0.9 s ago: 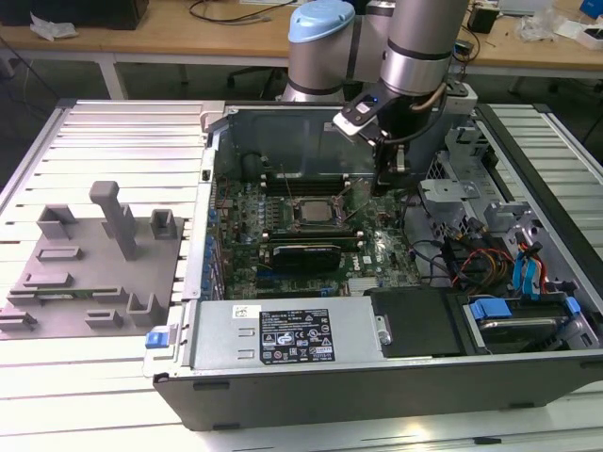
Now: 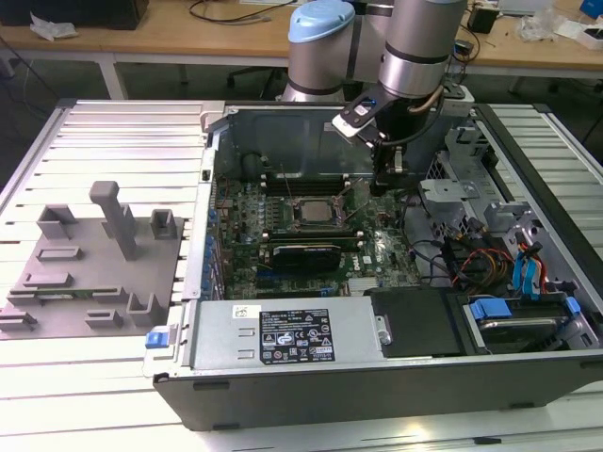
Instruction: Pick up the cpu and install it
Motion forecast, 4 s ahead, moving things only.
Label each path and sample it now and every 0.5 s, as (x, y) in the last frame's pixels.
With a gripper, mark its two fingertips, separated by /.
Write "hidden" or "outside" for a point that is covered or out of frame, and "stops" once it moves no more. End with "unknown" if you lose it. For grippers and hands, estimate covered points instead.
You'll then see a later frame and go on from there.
metal CPU socket retention plate: (354, 200) (353, 199) (352, 198) (349, 197) (346, 197) (343, 196) (336, 200) (327, 205) (318, 210)
gripper: (376, 193)/(376, 193) (376, 193)/(376, 193) (372, 193)/(372, 193) (371, 193)/(371, 193) (368, 193)/(368, 193) (362, 193)/(362, 193) (352, 194)/(352, 193) (342, 194)/(342, 193) (334, 194)/(334, 193)

